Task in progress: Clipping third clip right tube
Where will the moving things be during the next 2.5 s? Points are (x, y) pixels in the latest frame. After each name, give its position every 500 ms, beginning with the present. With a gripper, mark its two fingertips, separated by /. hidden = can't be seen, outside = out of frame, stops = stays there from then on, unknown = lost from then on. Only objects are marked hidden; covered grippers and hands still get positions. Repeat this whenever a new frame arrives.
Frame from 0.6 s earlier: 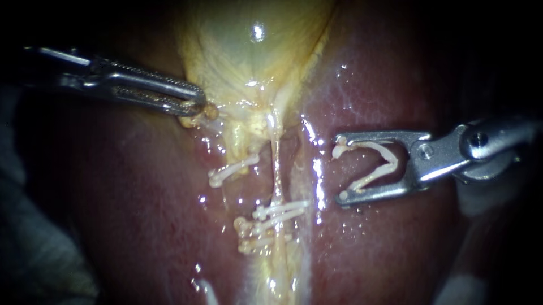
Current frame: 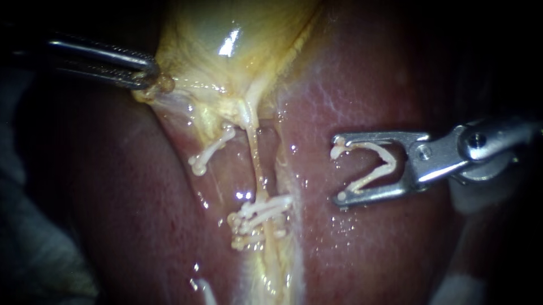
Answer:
white surgical clip: (367, 168) (325, 177) (287, 175) (257, 168) (252, 164) (247, 164)
right gripper: (333, 140)/(334, 200) (294, 151)/(294, 208) (259, 152)/(256, 201) (229, 149)/(225, 192) (222, 148)/(220, 182) (216, 158)/(213, 176)

